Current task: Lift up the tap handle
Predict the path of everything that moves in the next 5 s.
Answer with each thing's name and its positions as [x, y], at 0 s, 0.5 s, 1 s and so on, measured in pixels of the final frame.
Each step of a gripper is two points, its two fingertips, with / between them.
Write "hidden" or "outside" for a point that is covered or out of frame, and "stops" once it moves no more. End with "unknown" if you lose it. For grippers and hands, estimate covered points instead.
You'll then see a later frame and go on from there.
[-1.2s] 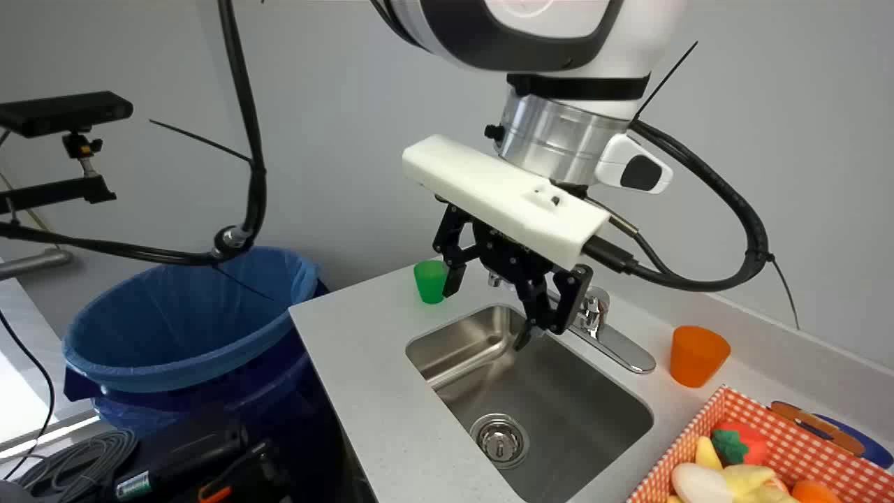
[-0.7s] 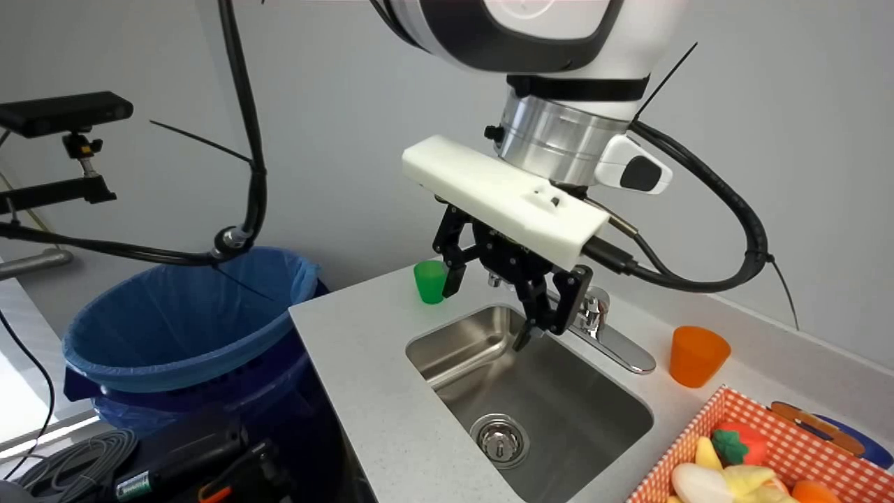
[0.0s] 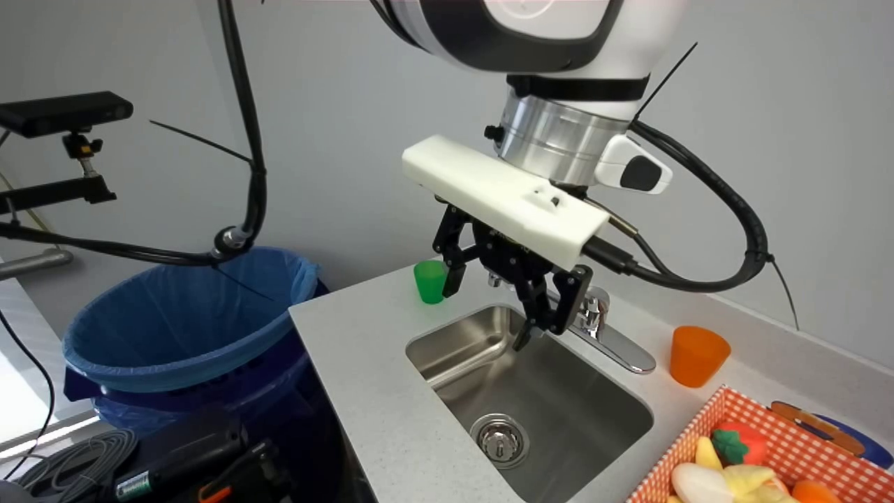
gripper: [518, 347]/[453, 299] [518, 347]/[453, 299] [518, 347]/[453, 299] [517, 346]/[452, 299] [520, 338]/[455, 294] [533, 325]/[469, 286] [532, 326]/[469, 288] [532, 326]/[469, 288] [534, 323]/[472, 287] [546, 309]/[493, 278] [568, 302]/[523, 273]

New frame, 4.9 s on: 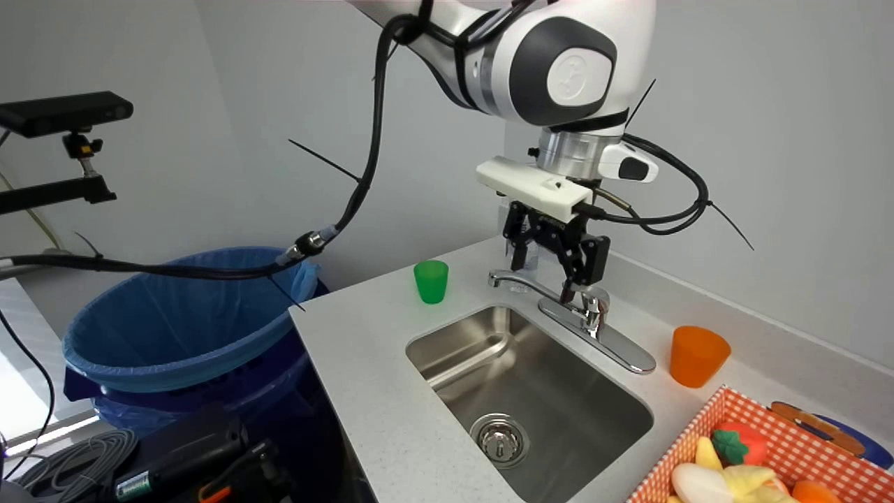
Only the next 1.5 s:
gripper: [565, 302]/[519, 273] [578, 306]/[534, 279] [572, 304]/[551, 291] [564, 302]/[563, 302]

